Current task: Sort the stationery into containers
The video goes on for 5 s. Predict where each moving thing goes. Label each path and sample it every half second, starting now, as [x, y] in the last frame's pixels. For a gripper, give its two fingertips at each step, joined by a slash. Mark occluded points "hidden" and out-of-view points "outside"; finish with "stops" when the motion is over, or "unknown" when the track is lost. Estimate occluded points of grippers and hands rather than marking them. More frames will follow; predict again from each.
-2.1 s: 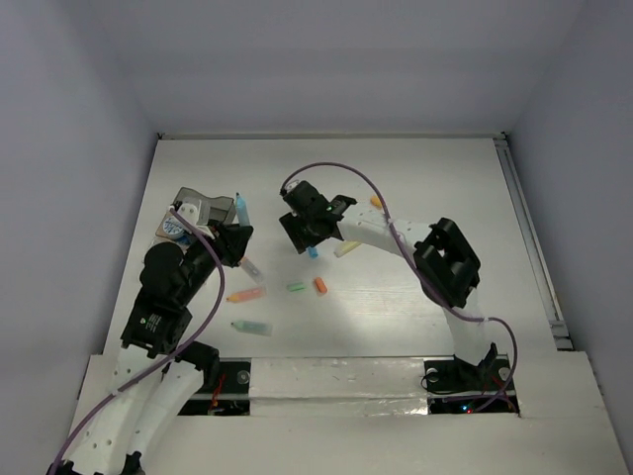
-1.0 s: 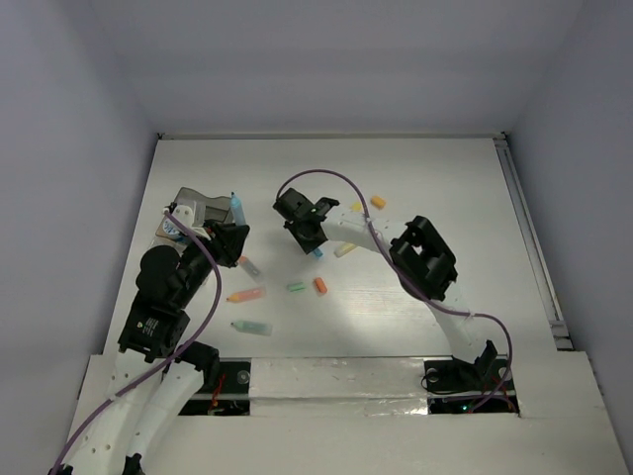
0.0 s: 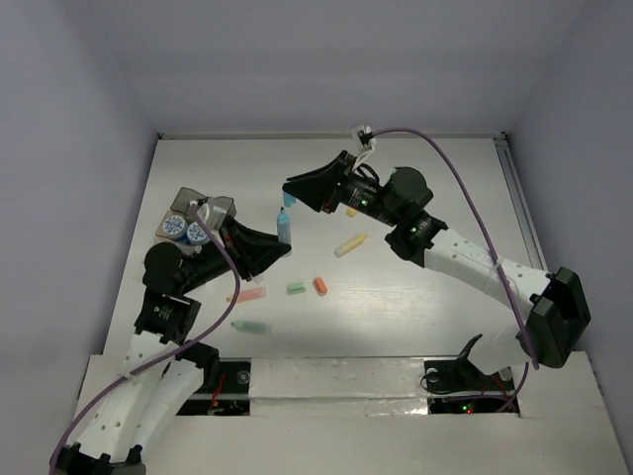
blue highlighter: [284, 232] [284, 235] [285, 237] [286, 239] [287, 241] [289, 242] [294, 244] [294, 239] [257, 184] [204, 170] hidden
blue cap: [289, 197] [285, 199] [284, 203] [284, 207] [286, 211] [288, 216] [296, 219] [295, 214] [246, 163] [193, 160] hidden
left gripper: [291, 246]/[287, 249] [292, 251]/[288, 254] [293, 253]/[289, 255] [293, 255]/[289, 257] [295, 256]/[291, 258] [296, 257]/[292, 260] [298, 259]/[294, 261] [298, 253]/[294, 256] [271, 197]/[267, 201] [222, 177]/[223, 185] [209, 183]/[210, 194]
right gripper: [283, 187]/[288, 182] [281, 191]/[283, 184] [280, 197]/[280, 189] [281, 203]/[279, 194] [283, 207]/[282, 199] [286, 211]/[285, 203] [295, 214]/[296, 206] [298, 216]/[300, 207] [320, 263]/[326, 244] [333, 276]/[349, 259] [339, 283]/[357, 265]

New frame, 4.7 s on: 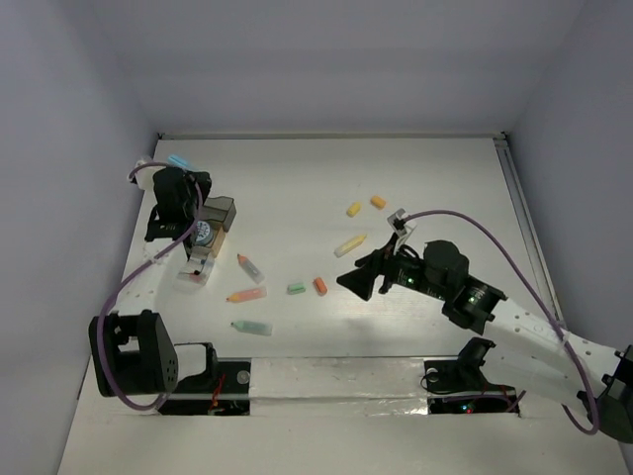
blue highlighter: [188, 168] hidden hidden hidden hidden hidden hidden hidden [210, 217] stops
blue cap: [178, 161] hidden hidden hidden hidden hidden hidden hidden [198, 215] stops
yellow highlighter: [350, 245] [350, 245] [350, 245] [350, 245] [350, 245] [350, 245] [350, 245] [349, 243] [351, 240] [309, 219] [296, 219]
left gripper: [208, 174]/[211, 183] [210, 188]/[210, 200] [212, 200]/[210, 214] [220, 193]/[236, 208] [228, 187]/[263, 203] [243, 206]/[280, 222] [258, 235]/[288, 250] [261, 237]/[292, 255] [267, 234]/[304, 259] [269, 223]/[305, 250] [267, 214]/[305, 239]
right gripper: [336, 280]/[355, 263] [340, 284]/[358, 266] [344, 288]/[360, 269] [347, 281]/[365, 270] [349, 274]/[370, 272] [343, 260]/[365, 261] [334, 245]/[355, 245] [336, 242]/[357, 242] [342, 239]/[357, 238] [302, 216]/[313, 223] [290, 217]/[300, 225]

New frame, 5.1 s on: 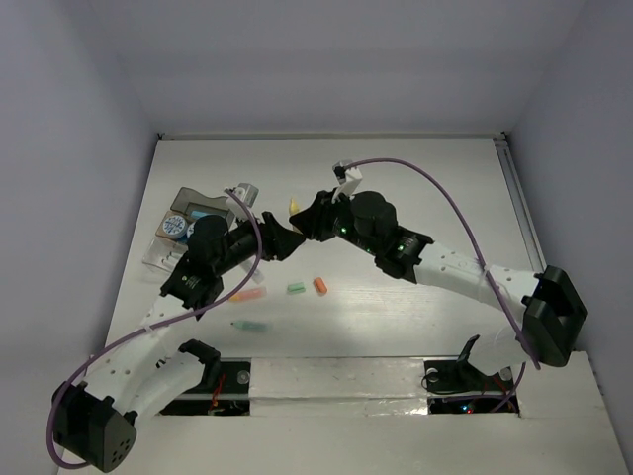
yellow highlighter: [296, 220] [290, 219] [285, 218] [280, 218] [276, 219] stops
left gripper: [267, 212]/[305, 237] [273, 219]/[300, 237] [278, 226]/[296, 237] [283, 232]/[292, 237] stops
right gripper: [290, 219]/[300, 227] [309, 219]/[323, 226] [329, 219]/[346, 225] [345, 223]/[365, 227] [339, 217]/[361, 218] [347, 221]/[362, 218] [346, 254]/[357, 250] [344, 268]/[359, 261] [332, 275]/[352, 271] [330, 272]/[352, 270] [334, 263]/[355, 262]

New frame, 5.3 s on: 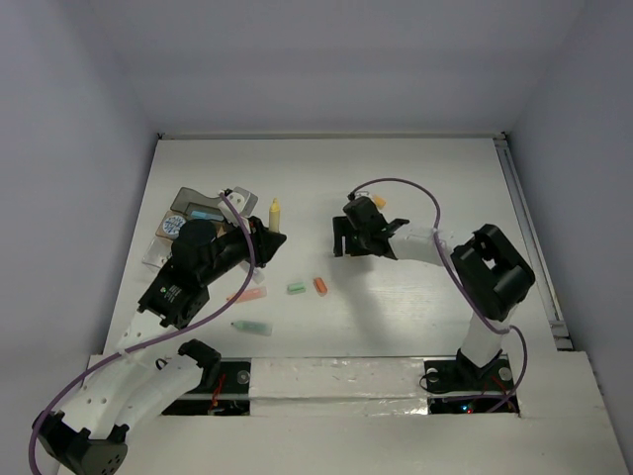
yellow highlighter: [274, 219] [274, 219] [276, 219] [278, 220] [279, 221] [280, 221] [276, 219] [272, 218] [268, 224] [266, 232] [271, 241]
yellow cap: hidden [353, 250] [353, 249] hidden [290, 184] [281, 187] [277, 192] [274, 197] [271, 205] [269, 213] [275, 224]
left gripper: [278, 233]/[287, 237] [278, 233]/[287, 237] [279, 233]/[288, 237] [281, 233]/[290, 238] [282, 234]/[291, 239] [283, 235]/[291, 239] [280, 233]/[288, 238] [275, 232]/[283, 237] [271, 238]/[279, 243] [268, 247]/[276, 252] [271, 257]/[279, 263]
right gripper: [336, 256]/[356, 255] [343, 254]/[359, 251] [343, 238]/[354, 240] [316, 204]/[324, 207] [284, 184]/[290, 182] [275, 189]/[281, 185] [270, 194]/[276, 190] [266, 199]/[272, 196] [264, 207]/[270, 203] [262, 214]/[269, 210] [269, 225]/[275, 221]

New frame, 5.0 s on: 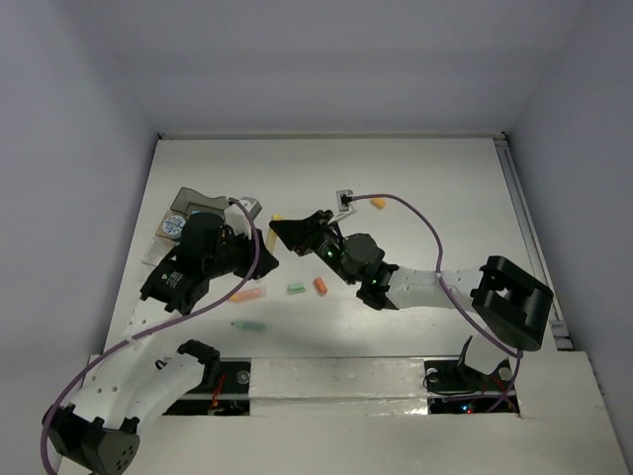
yellow highlighter: [271, 241] [273, 235] [259, 190] hidden hidden hidden hidden [213, 211] stops
yellow cap: [275, 224] [277, 218] [259, 172] hidden hidden hidden hidden [200, 206] hidden [200, 206] [200, 206]
left gripper: [271, 257]/[279, 263] [272, 252]/[279, 259] [265, 206]/[272, 211] [236, 189]/[243, 194] [201, 188]/[206, 194] [209, 195]/[209, 206] [201, 178]/[213, 192] [175, 146]/[223, 155] [188, 173]/[237, 179] [217, 208]/[251, 216] [216, 208]/[252, 216]
right gripper: [269, 225]/[275, 221] [271, 219]/[277, 216] [289, 236]/[307, 228] [315, 250]/[342, 236] [342, 260]/[375, 241] [342, 263]/[374, 243] [338, 268]/[371, 259] [320, 283]/[349, 294] [279, 304]/[304, 316] [226, 327]/[260, 347] [229, 324]/[255, 339]

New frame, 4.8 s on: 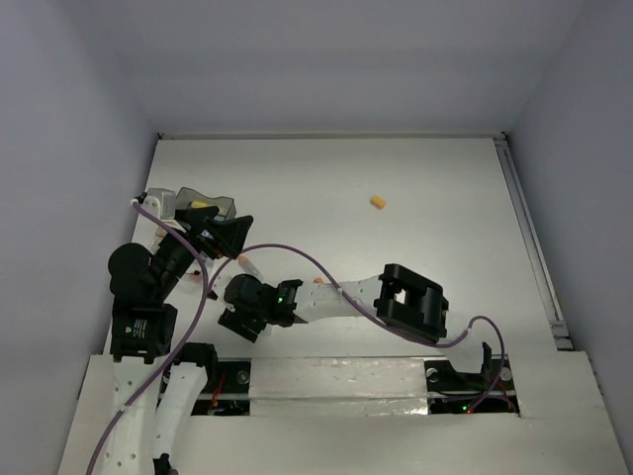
green highlighter: [252, 328] [256, 326] [301, 229] [290, 222] [285, 224] [284, 225] [284, 227] [286, 219] [243, 191] [246, 191] [234, 186]
left gripper: [218, 208]/[253, 217] [212, 208]/[248, 214] [234, 227]/[258, 232] [265, 238]/[289, 248] [266, 227]/[305, 246] [265, 225]/[295, 242] [282, 235]/[294, 242] [287, 232]/[298, 236] [247, 205]/[257, 209] [251, 205]/[260, 209] [240, 200]/[250, 203]
right gripper: [220, 323]/[253, 341] [247, 326]/[259, 333] [291, 223]/[303, 230] [280, 215]/[290, 221] [274, 217]/[284, 222] [274, 219]/[284, 224] [278, 223]/[302, 236] [320, 241]/[352, 257] [308, 300]/[331, 307] [286, 287]/[306, 294] [286, 292]/[306, 299]

